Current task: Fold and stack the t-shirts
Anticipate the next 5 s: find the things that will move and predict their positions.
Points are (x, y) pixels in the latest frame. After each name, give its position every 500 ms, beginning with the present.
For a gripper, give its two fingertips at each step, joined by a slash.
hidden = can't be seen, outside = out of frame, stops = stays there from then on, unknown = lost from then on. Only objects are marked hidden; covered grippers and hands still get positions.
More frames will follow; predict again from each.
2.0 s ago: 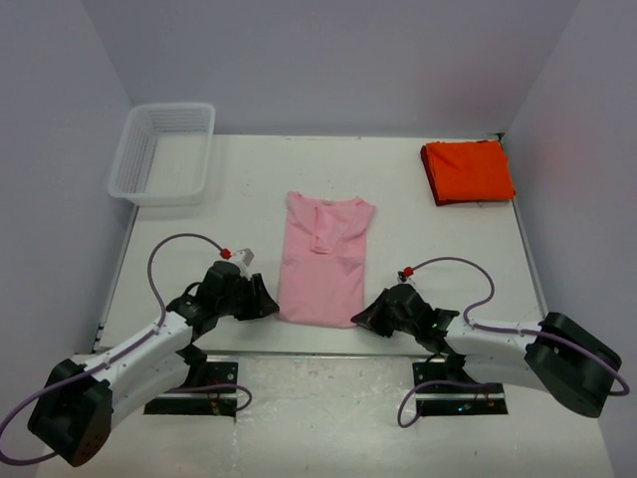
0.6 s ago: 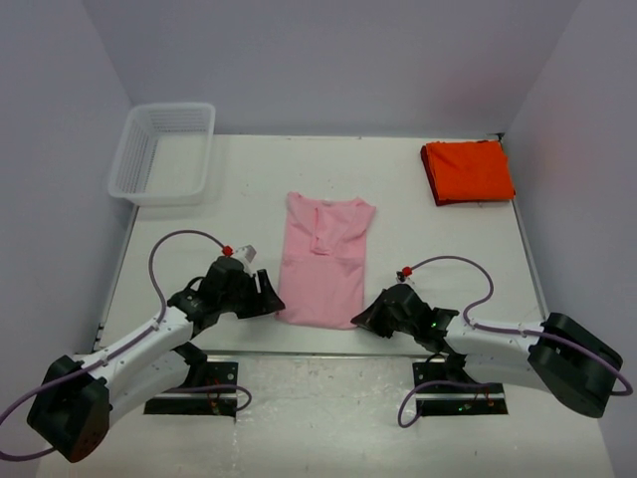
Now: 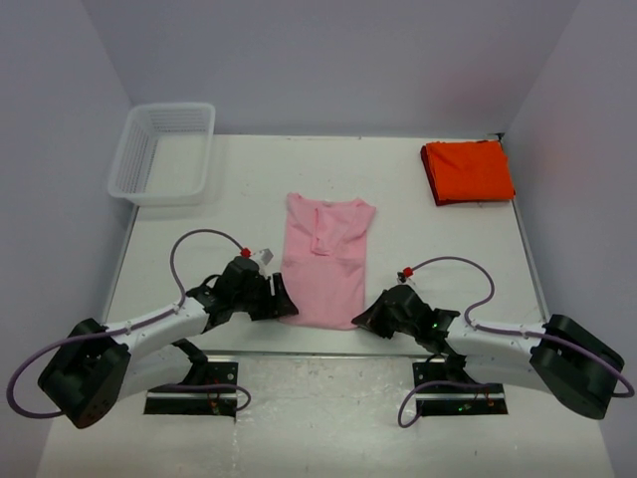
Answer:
pink t-shirt: (324, 262) (322, 264) (320, 267) (324, 269) (328, 252) (325, 232) (318, 211) (314, 208) (314, 207) (318, 222) (320, 264)
robot's left gripper: (280, 314)/(297, 311) (289, 317)/(289, 317) (287, 320)/(287, 320) (294, 320)/(294, 320) (310, 278)/(310, 278) (299, 234)/(300, 234) (270, 183)/(286, 179) (309, 170)/(309, 170) (328, 203)/(328, 203) (325, 230)/(325, 230) (328, 281)/(328, 281)
robot's right gripper: (355, 323)/(355, 323) (355, 323)/(355, 323) (357, 324)/(357, 324) (360, 327)/(360, 327) (362, 276)/(362, 276) (354, 218)/(354, 218) (329, 158)/(356, 159) (338, 181)/(338, 181) (323, 211)/(323, 211) (332, 232)/(332, 232) (333, 289)/(333, 289)

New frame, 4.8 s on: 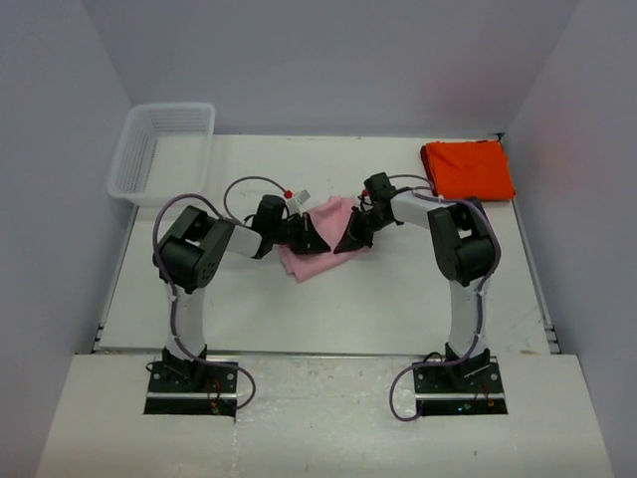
pink t-shirt: (321, 238) (318, 290) (317, 291) (318, 290) (319, 289) (319, 286) stops
robot's left gripper: (329, 250)/(329, 250) (320, 293)/(320, 293) (313, 267)/(313, 267) (303, 273)/(303, 273) (297, 275)/(297, 275) (286, 273)/(286, 273) (282, 267)/(282, 267) (283, 266)/(283, 266) (287, 242)/(287, 242) (297, 254)/(297, 254) (303, 266)/(303, 266)
robot's right gripper: (336, 252)/(336, 252) (323, 316)/(323, 316) (339, 281)/(339, 281) (341, 266)/(341, 266) (340, 258)/(340, 258) (340, 260)/(340, 260) (348, 254)/(348, 254) (353, 247)/(353, 247) (354, 232)/(387, 230) (368, 282)/(396, 288) (356, 279)/(380, 286)

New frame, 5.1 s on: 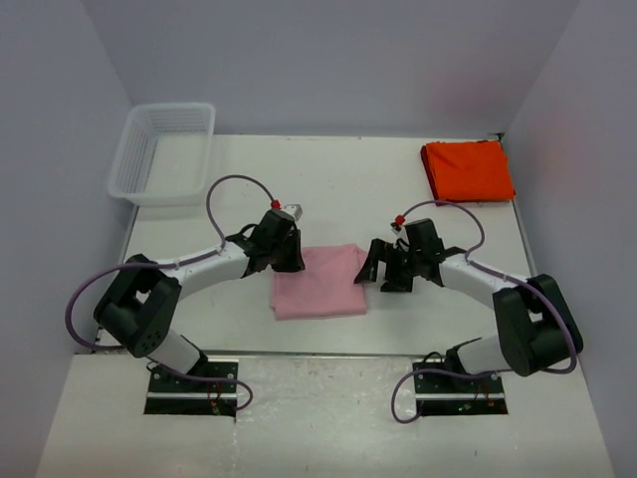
pink t-shirt: (320, 282) (320, 282) (320, 281) (318, 281) (322, 277) (340, 255) (374, 223) (406, 191) (423, 168) (438, 153) (446, 145)
robot's left gripper: (304, 267)/(304, 267) (304, 273)/(304, 273) (306, 271)/(306, 271) (308, 270)/(308, 270) (308, 270)/(308, 270) (311, 250)/(311, 250) (310, 273)/(310, 273) (308, 284)/(308, 284) (310, 289)/(310, 289) stops
robot's right gripper: (355, 280)/(379, 288) (349, 271)/(371, 281) (342, 268)/(362, 278) (329, 278)/(341, 283) (342, 281)/(342, 281) (360, 254)/(360, 254) (388, 210)/(388, 210) (423, 176)/(423, 176) (431, 153)/(431, 153) (445, 142)/(446, 142) (455, 133)/(456, 133)

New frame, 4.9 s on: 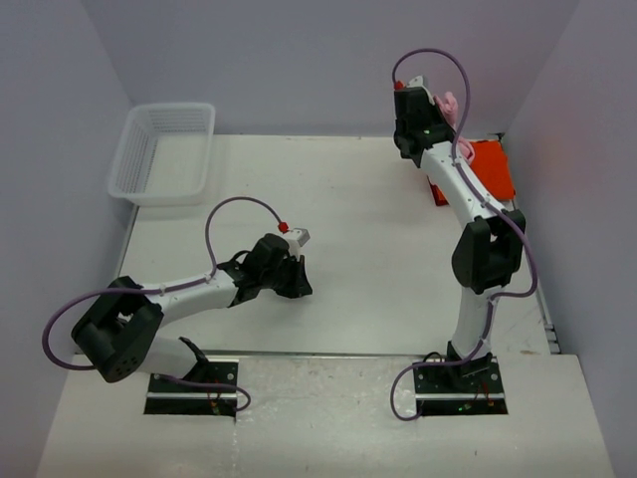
pink t-shirt: (448, 142) (441, 150) (435, 156) (439, 159) (450, 163) (461, 166) (472, 165) stops
robot's left gripper: (311, 291)/(311, 291) (312, 291)/(312, 291) (312, 291)/(312, 291) (312, 291)/(312, 291) (312, 294)/(312, 294) (310, 302)/(310, 302) (314, 307)/(314, 307) (321, 315)/(321, 315) (373, 257)/(373, 257) (410, 233)/(410, 233) (411, 183)/(411, 183)
robot's right gripper: (454, 132)/(454, 132) (453, 138)/(453, 138) (440, 145)/(440, 145) (443, 147)/(443, 146) (464, 151)/(464, 151) (477, 158)/(478, 158) (484, 157)/(513, 148) (427, 103)/(442, 99) (433, 193)/(433, 193) (433, 236)/(433, 236) (438, 237)/(438, 237)

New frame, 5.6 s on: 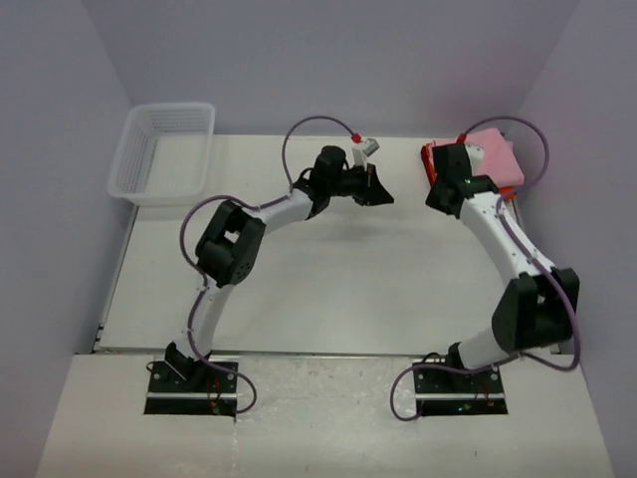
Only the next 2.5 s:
robot's left gripper: (393, 201)/(393, 201) (341, 219)/(341, 219) (344, 209)/(344, 209) (338, 210)/(338, 210) (347, 237)/(347, 237) (299, 230)/(317, 234)
robot's right gripper: (441, 204)/(441, 204) (458, 156)/(458, 156) (456, 144)/(456, 144) (436, 154)/(436, 154) (423, 142)/(423, 142) (390, 120)/(425, 119)

